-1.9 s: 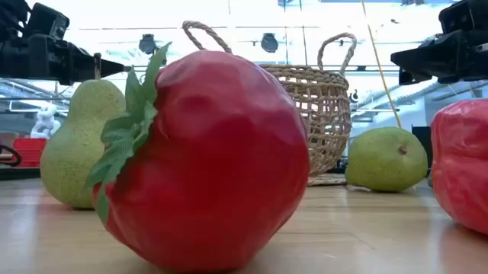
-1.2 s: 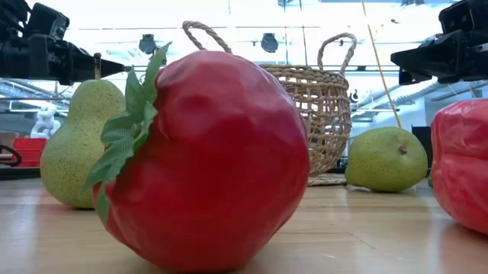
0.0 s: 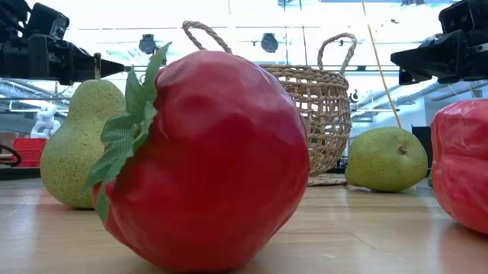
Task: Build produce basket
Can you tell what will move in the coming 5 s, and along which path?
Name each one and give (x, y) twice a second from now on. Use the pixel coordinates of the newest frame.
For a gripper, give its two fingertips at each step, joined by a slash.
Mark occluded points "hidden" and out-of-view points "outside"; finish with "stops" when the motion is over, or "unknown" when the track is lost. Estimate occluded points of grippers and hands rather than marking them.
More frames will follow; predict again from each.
robot's left gripper: (124, 69)/(123, 69) (124, 69)/(123, 69) (124, 69)/(123, 69) (124, 69)/(123, 69) (124, 69)/(123, 69) (124, 69)/(123, 68) (122, 64)/(120, 63) (116, 30)/(114, 28) outside outside outside
robot's right gripper: (393, 66)/(393, 66) (393, 66)/(393, 66) (393, 66)/(393, 66) (393, 66)/(393, 66) (393, 66)/(393, 66) (393, 66)/(393, 66) (391, 67)/(391, 67) (389, 57)/(389, 57) (389, 55)/(389, 55) (389, 58)/(389, 58) (384, 25)/(384, 25)

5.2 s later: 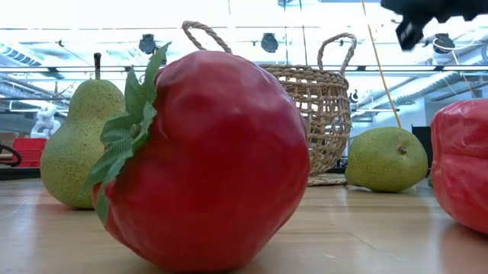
robot's left gripper: outside outside outside outside (167, 28)/(152, 15) (46, 45)/(1, 18) outside outside outside outside outside
robot's right gripper: (379, 0)/(379, 0) outside outside outside outside outside stops

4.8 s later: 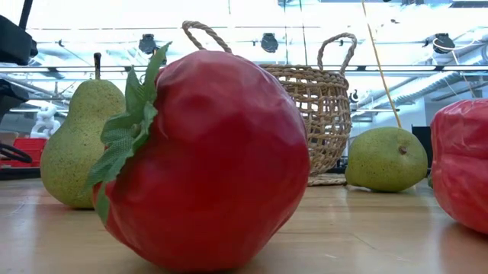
robot's left gripper: outside outside (102, 3)/outside outside outside outside outside outside outside outside outside

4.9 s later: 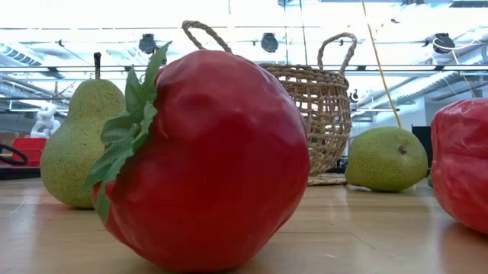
small red tomato: hidden hidden hidden hidden hidden hidden hidden hidden hidden (270, 30) (271, 62)
robot's right gripper: outside outside outside outside outside outside outside outside outside (256, 27)/(270, 34) (260, 62)/(272, 62)

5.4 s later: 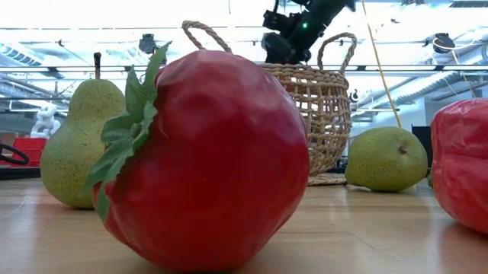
small red tomato: hidden hidden (279, 100) (282, 102) (286, 104) (295, 133) (298, 151) stops
robot's left gripper: outside outside outside outside outside outside outside outside outside (132, 33)/(119, 24) (117, 84)/(102, 94)
robot's right gripper: (262, 79)/(273, 77) (267, 90)/(277, 89) (267, 98)/(280, 99) (269, 100)/(284, 103) (273, 104)/(287, 106) (273, 104)/(288, 106) (261, 48)/(273, 59) outside outside outside outside

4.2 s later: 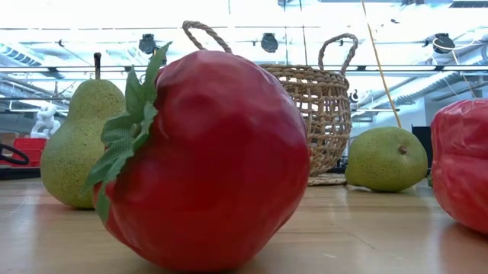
robot's left gripper: outside (126, 62)/(111, 64) (110, 90)/(93, 97) (94, 107)/(76, 112) (77, 131)/(64, 141) (71, 147)/(55, 159) (86, 149)/(67, 159) (90, 149)/(73, 156) (100, 130)/(84, 131) (152, 47)/(138, 29) outside

